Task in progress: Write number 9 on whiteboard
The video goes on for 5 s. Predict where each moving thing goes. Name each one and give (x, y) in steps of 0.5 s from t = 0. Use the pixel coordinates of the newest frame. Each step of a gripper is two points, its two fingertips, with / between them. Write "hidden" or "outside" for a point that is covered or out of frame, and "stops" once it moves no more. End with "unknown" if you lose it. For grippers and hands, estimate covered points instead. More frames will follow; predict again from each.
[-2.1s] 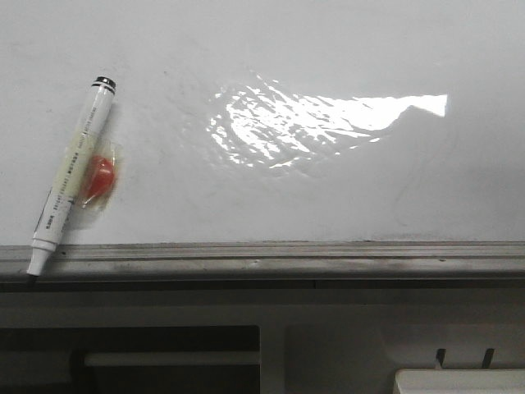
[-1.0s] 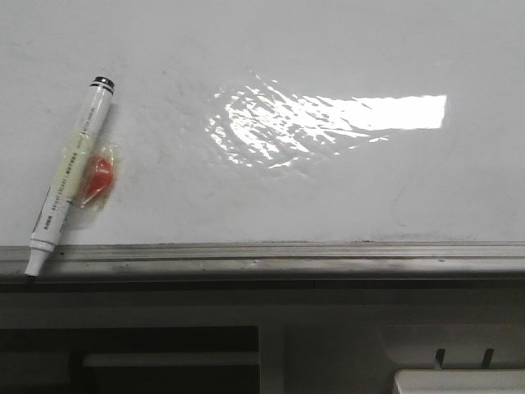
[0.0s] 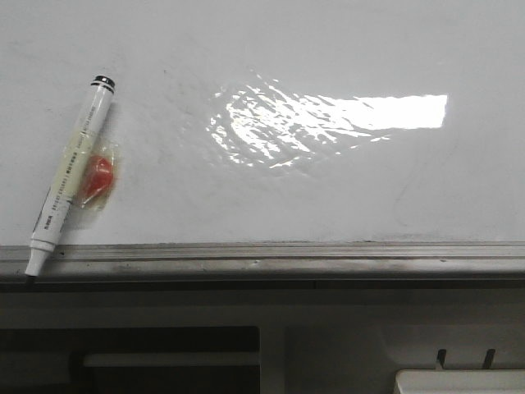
white marker with red magnet: (76, 172) (76, 172) (76, 172) (76, 172) (76, 172) (78, 173) (93, 170) (118, 161) (146, 150) (174, 138) hidden
left gripper: outside outside outside outside (56, 179)/(38, 174) (99, 249)/(76, 238) (96, 247)/(76, 237) (104, 245)/(86, 230) (127, 241)/(107, 218) (149, 237)/(127, 206) outside

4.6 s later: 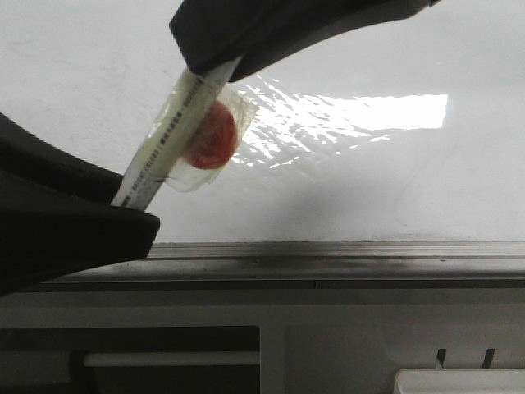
white marker with red magnet: (180, 135) hidden hidden (213, 12) hidden (277, 95) (200, 57) (166, 44) (147, 40) (138, 16) (59, 59)
left gripper: (153, 236)/(131, 204) outside outside outside outside outside (106, 64)/(85, 49) (117, 78)/(96, 62) (130, 95)/(109, 79) (123, 72)/(102, 62) (63, 90)/(48, 90)
right gripper: (181, 50)/(221, 66) outside outside outside outside (283, 43)/(308, 58) (209, 9)/(241, 12) outside outside outside outside

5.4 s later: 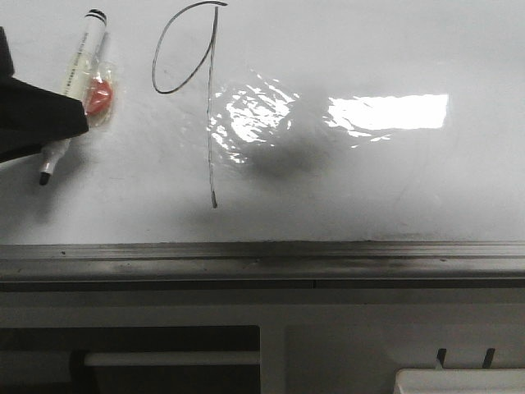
white marker with red magnet: (80, 91) (91, 88) stops
left gripper: (85, 117)/(70, 120) (104, 117)/(84, 122) (98, 90)/(75, 103) outside outside outside outside outside outside outside outside

